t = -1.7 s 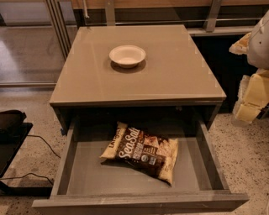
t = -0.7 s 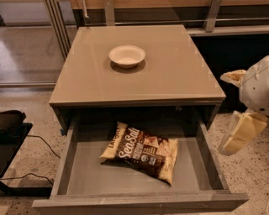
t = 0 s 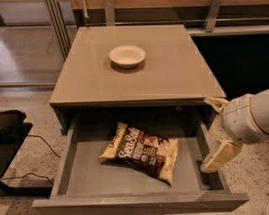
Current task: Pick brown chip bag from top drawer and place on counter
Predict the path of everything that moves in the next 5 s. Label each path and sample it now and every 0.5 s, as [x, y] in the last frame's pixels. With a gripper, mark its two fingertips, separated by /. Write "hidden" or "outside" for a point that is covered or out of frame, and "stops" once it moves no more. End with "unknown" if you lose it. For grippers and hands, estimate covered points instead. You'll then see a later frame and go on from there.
robot gripper: [205, 100]/[205, 170] [196, 102]/[197, 170] [186, 106]/[183, 170] [174, 115]/[168, 175] [161, 131]/[156, 187] [158, 132]/[151, 185] [160, 127]/[148, 176] [159, 133]/[146, 180] [156, 139]/[145, 175] [153, 143]/[145, 166] [153, 145]/[145, 164]

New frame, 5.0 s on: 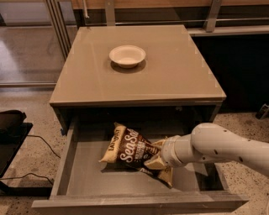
brown chip bag: [139, 152] [138, 151] [143, 141] [151, 126] [158, 112] [167, 99] [176, 86] [187, 69] [191, 54] [187, 47] [178, 48]
robot gripper: [153, 145]/[145, 164] [154, 145]/[146, 160] [160, 132]/[152, 149] [168, 115]/[162, 134] [177, 97]/[171, 119] [187, 85]/[179, 107] [198, 73]/[188, 95] [209, 58]/[198, 79] [212, 48]/[199, 65] [207, 44]/[195, 58] [197, 47]/[185, 59]

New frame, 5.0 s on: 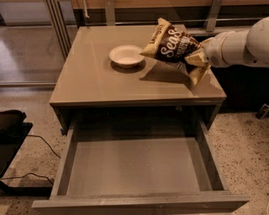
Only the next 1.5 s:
brown chip bag: [178, 48] [174, 54] stops
robot gripper: [197, 47]/[185, 59] [193, 51]/[181, 63] stops

